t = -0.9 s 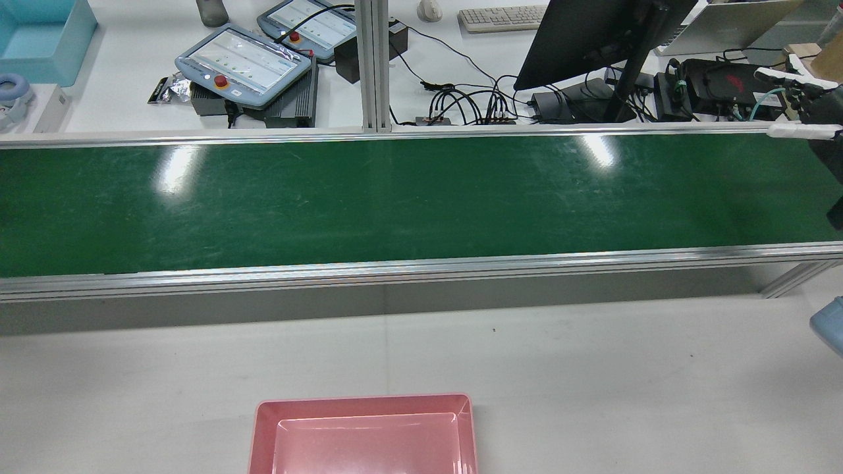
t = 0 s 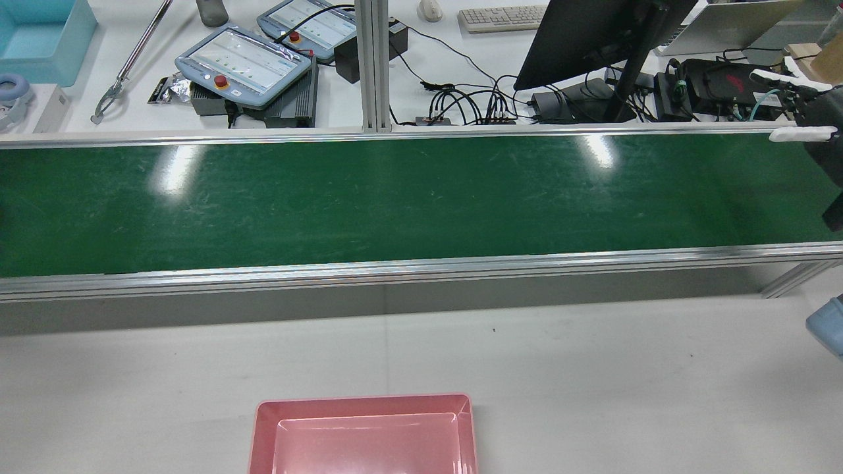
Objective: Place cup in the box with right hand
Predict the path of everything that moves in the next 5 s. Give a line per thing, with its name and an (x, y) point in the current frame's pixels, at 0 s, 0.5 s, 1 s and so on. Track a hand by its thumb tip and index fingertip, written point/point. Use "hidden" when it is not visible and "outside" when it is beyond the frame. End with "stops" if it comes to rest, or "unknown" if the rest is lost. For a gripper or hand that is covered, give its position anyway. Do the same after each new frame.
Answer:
blue plastic cup: hidden (49, 163) (119, 161) (200, 158) (281, 155) (357, 154) (435, 152) (513, 150) (589, 148) (650, 147) (693, 146)
right robot hand: (771, 136)/(756, 72) (766, 138)/(757, 71) (751, 135)/(742, 65) (738, 137)/(724, 72) (726, 141)/(707, 80) (729, 140)/(709, 81) (722, 145)/(705, 88) (716, 149)/(701, 94) (710, 155)/(696, 101) (705, 159)/(691, 107) (699, 162)/(690, 116)

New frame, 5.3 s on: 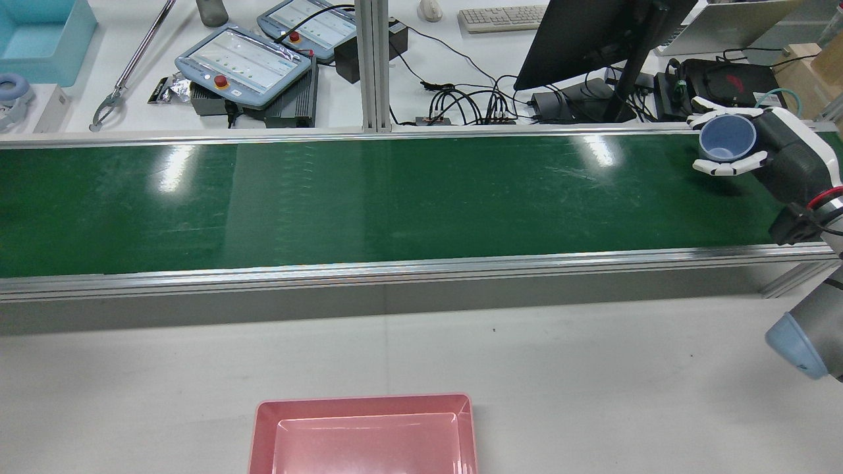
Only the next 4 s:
blue plastic cup: (723, 145) (718, 114) (604, 146) (495, 296) (448, 384) (431, 406) (422, 418) (414, 431) (408, 440)
right robot hand: (695, 165)/(689, 122) (689, 131)/(680, 97) (577, 180)/(561, 137) (478, 342)/(448, 292) (433, 431)/(399, 379) (414, 457)/(361, 367) (462, 378)/(412, 281) (518, 287)/(475, 188) (556, 225)/(518, 125)

